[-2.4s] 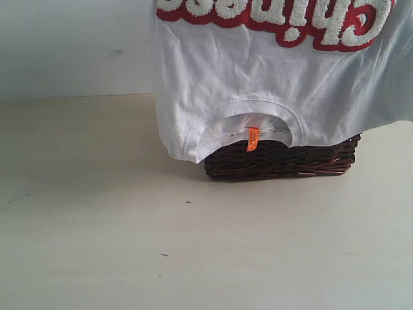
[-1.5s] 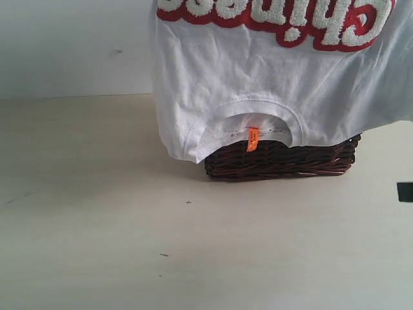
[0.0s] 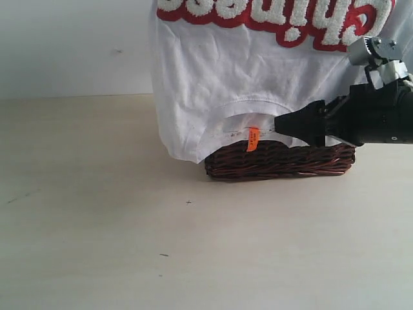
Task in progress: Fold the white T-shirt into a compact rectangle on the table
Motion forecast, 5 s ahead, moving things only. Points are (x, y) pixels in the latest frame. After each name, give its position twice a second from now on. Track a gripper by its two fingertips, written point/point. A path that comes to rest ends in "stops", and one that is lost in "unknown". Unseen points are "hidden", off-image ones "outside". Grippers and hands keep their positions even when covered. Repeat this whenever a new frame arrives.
white T-shirt with red lettering: (277, 70) (277, 68) (276, 66) (276, 66) (276, 66) (276, 66) (276, 66) (276, 66) (274, 64) (270, 57) (271, 37)
robot's right gripper: (272, 125)/(302, 121) (284, 76)/(284, 76) (294, 133)/(295, 130) (360, 157)/(395, 134) (352, 105)/(385, 106) (359, 100)/(359, 100) (317, 176)/(321, 156) (294, 144)/(313, 152) (290, 108)/(296, 112) (294, 86)/(294, 87) outside

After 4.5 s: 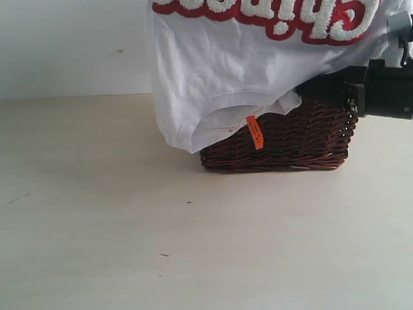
white T-shirt with red lettering: (270, 57) (271, 37) (232, 4) (284, 23) (358, 27) (303, 103) (258, 105) (213, 106) (213, 120) (261, 153) (275, 161)
robot's right gripper: (294, 86)/(294, 87) outside outside outside outside outside outside outside outside (361, 60)/(361, 59) (334, 35)/(334, 34)

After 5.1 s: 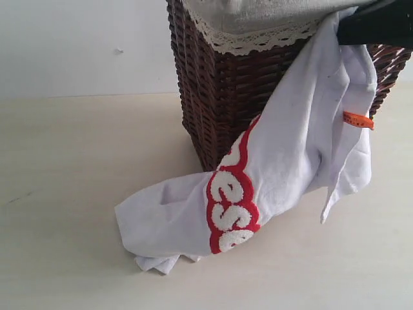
white T-shirt with red lettering: (276, 161) (258, 129) (274, 221) (287, 240) stops
dark wicker basket: (284, 85) (279, 85) (278, 85) (278, 85) (278, 85) (277, 84) (268, 75) (267, 69) stops
robot's right gripper: (335, 34)/(335, 33) outside outside outside (341, 100)/(347, 84) (281, 103)/(281, 103) (263, 80)/(263, 79) (271, 84)/(271, 84) (377, 145)/(381, 137) (378, 192)/(385, 181) (376, 182)/(376, 182)

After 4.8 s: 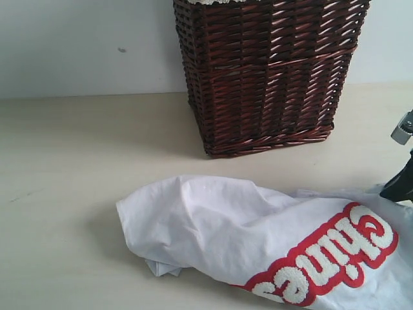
white T-shirt with red lettering: (287, 240) (287, 240) (287, 240) (304, 215) (320, 193) (324, 190) (319, 185) (315, 186) (316, 187) (318, 189) (321, 190)
robot's right gripper: (378, 198)/(383, 191) (390, 126)/(390, 126) (380, 201)/(388, 189) (381, 154)/(382, 153) (387, 141)/(410, 132) (401, 245)/(390, 212) (402, 220)/(402, 217) (377, 149)/(377, 147) (393, 176)/(404, 151) (387, 164)/(394, 140) (379, 213)/(386, 205)

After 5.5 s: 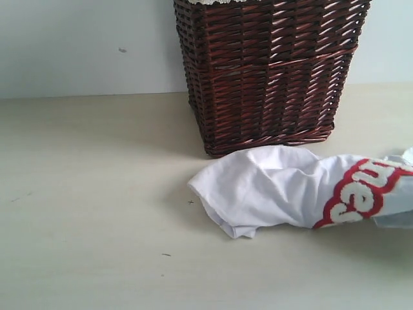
white T-shirt with red lettering: (324, 191) (352, 204) (358, 208) (360, 204) (364, 199) (365, 198) (357, 197) (348, 195) (355, 194) stops
robot's right gripper: outside outside outside outside outside outside outside (402, 158)/(403, 157) outside outside (370, 217)/(365, 187)

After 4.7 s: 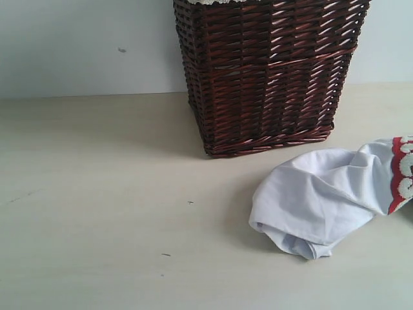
white T-shirt with red lettering: (356, 194) (356, 194) (323, 216) (302, 205) (301, 206) (301, 207) (297, 203) (293, 199) (289, 195) stops
robot's right gripper: outside (329, 239)/(325, 211) (269, 258)/(267, 252) (238, 209)/(242, 184) outside/(412, 239) outside outside (402, 215)/(401, 212) (370, 178)/(374, 171) (368, 167)/(386, 148) (353, 234)/(372, 227)

